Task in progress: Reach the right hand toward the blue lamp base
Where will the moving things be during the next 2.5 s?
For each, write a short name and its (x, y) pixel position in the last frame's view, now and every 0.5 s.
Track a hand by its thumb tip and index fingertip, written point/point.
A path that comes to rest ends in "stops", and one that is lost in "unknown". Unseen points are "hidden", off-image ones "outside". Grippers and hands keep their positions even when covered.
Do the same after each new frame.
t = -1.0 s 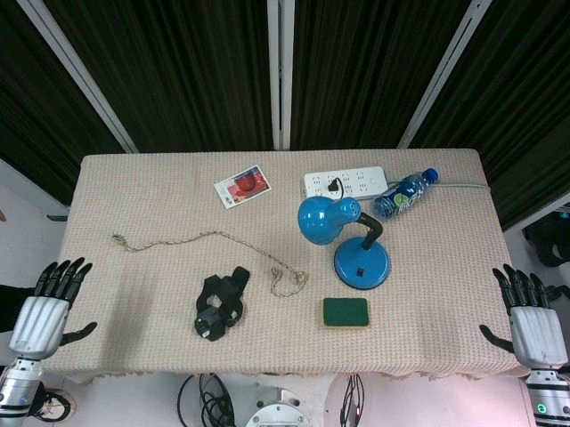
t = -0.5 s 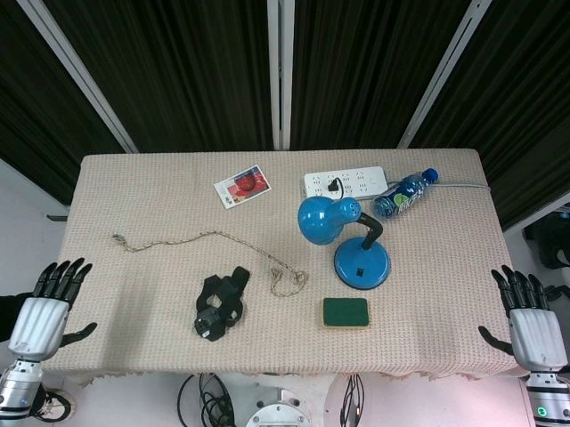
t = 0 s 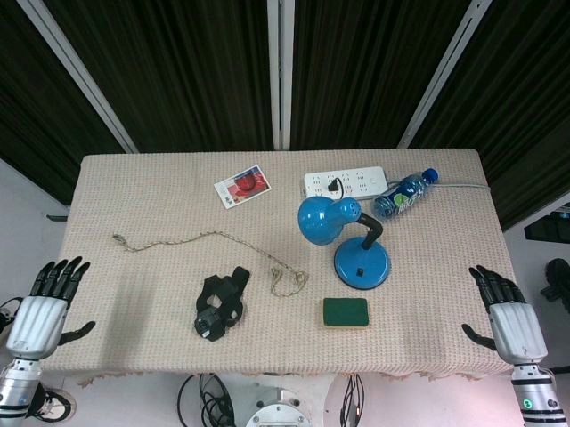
right robot hand: (463, 326)/(470, 269) (421, 318)/(411, 270) (386, 313)/(371, 271) (374, 307)/(358, 272) stops

